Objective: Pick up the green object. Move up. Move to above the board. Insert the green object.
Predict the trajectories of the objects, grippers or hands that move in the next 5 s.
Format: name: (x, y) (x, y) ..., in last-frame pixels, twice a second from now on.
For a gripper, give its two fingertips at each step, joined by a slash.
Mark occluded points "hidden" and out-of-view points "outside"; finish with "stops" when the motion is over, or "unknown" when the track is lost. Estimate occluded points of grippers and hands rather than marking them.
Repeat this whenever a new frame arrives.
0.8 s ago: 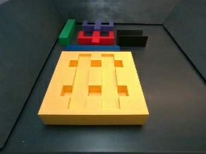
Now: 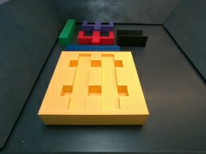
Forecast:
green rectangular bar: (68, 32) (68, 32) (68, 32) (68, 32) (68, 32) (69, 32) (71, 31) (71, 31) (72, 29) (70, 19) (68, 6)
robot gripper: outside outside outside (62, 27)/(81, 28) (62, 30)/(80, 31) (64, 32)/(79, 33) (67, 32)/(76, 33) (67, 31)/(77, 32) (68, 30)/(78, 31) (67, 19)/(77, 20) (64, 7)/(75, 8)

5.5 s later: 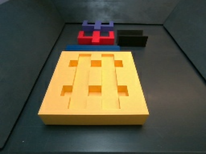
green rectangular bar: hidden hidden hidden hidden (89, 3) (80, 28) (78, 45) (76, 60) (77, 70) (76, 76) (76, 78)
robot gripper: outside outside outside outside outside (74, 28)/(93, 31) (72, 44)/(90, 46) (71, 58)/(88, 60) (71, 67)/(87, 69) (70, 73)/(86, 74) (70, 74)/(86, 75)

